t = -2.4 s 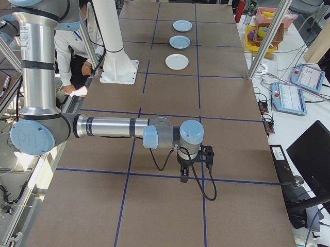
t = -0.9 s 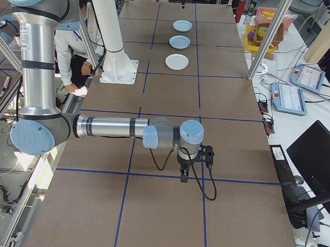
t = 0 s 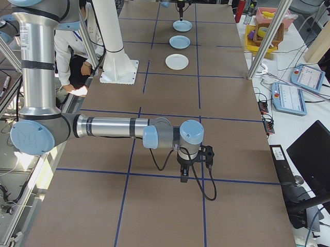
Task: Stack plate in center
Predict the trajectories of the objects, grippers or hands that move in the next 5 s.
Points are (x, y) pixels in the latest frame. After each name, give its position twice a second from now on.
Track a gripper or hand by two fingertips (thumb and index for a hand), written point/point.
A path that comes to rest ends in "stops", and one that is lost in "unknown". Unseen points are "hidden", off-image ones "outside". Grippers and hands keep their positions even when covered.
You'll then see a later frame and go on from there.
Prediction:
light blue plate: (183, 26) (183, 26) (184, 24) (185, 22) (186, 21) (184, 28) (183, 34) (182, 39) (181, 40) stops
left gripper (far arm): (181, 21)/(181, 20) (181, 23)/(181, 21) (182, 20)/(182, 19) (183, 18)/(183, 17) (184, 17)/(184, 16) (182, 23)/(182, 22) (181, 29)/(181, 28) (180, 34)/(180, 33) (180, 36)/(182, 35) (180, 38)/(183, 38) (180, 42)/(183, 42)
human hand on the left: (75, 90)/(72, 93) (80, 89)/(76, 92) (80, 89)/(77, 92) (79, 89)/(76, 92) (80, 89)/(77, 92) (84, 86)/(81, 90) (88, 84)/(85, 88) (91, 82)/(89, 86) stops

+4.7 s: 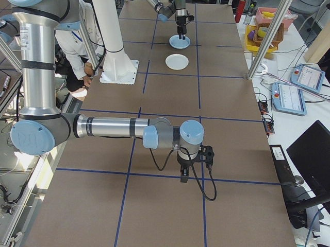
white plate: (177, 62) (177, 62) (177, 62) (177, 61) (176, 60) (176, 47) (177, 38) (179, 37) (182, 36) (182, 37) (182, 39)
left gripper (far arm): (180, 39)/(184, 39) (179, 46)/(181, 45) (177, 52)/(178, 51) (175, 56)/(175, 55) (173, 55)/(173, 54) (174, 42)/(174, 41) (176, 33)/(176, 32) (178, 32)/(178, 31) (179, 31)/(180, 30) stops

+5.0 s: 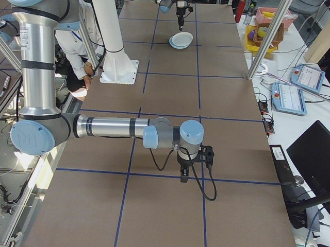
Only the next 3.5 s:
left gripper (far arm): (181, 31)/(181, 29) (183, 24)/(183, 23) (184, 18)/(184, 16) (186, 13)/(186, 11) outside outside outside outside

